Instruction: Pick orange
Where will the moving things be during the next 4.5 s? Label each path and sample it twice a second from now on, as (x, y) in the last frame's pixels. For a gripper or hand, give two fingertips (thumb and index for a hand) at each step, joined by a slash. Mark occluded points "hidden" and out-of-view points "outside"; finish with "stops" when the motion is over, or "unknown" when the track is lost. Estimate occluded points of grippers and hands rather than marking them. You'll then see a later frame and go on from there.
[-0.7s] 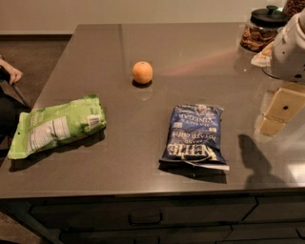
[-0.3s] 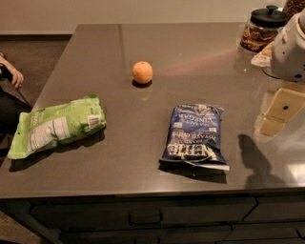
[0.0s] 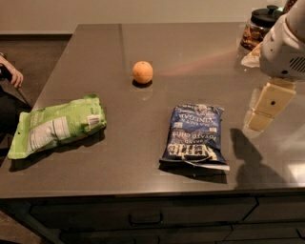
orange: (142, 72) (142, 72) (142, 72) (142, 72) (142, 72) (142, 72) (143, 73) (142, 74) (142, 70) (144, 66)
robot gripper: (249, 134)/(243, 63) (220, 120)/(223, 60) (196, 108)/(209, 57) (171, 96)/(195, 54) (150, 89)/(179, 52) (134, 85)/(164, 51) (127, 85)/(155, 55) (127, 82)/(148, 63) (132, 75)/(147, 63) (134, 70)/(149, 59)
human hand: (2, 74)/(12, 84) (2, 75)/(12, 84) (2, 75)/(12, 84) (2, 75)/(12, 84) (2, 75)/(12, 84) (2, 75)/(12, 84) (2, 75)/(12, 84) (2, 74)/(13, 83) (4, 72)/(17, 80) (5, 71)/(20, 79)

